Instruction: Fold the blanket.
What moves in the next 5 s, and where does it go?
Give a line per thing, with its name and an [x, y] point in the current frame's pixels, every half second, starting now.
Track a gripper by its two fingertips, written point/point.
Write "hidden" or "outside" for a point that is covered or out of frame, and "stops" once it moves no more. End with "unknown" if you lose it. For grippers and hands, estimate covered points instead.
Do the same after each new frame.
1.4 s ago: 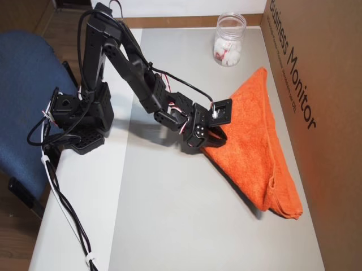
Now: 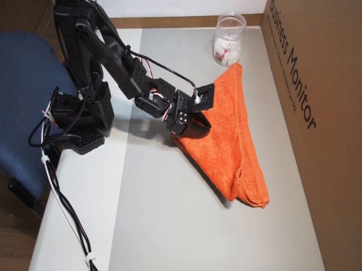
black gripper: [209, 129]/[210, 126] [204, 134]/[205, 130] [199, 125]/[200, 122] [204, 100]/[206, 96] [193, 69]/[195, 66] [180, 77]/[183, 73] [169, 95]/[171, 91] [158, 112]/[160, 109] [151, 122]/[153, 118] [147, 126]/[149, 123] [146, 127]/[148, 124]

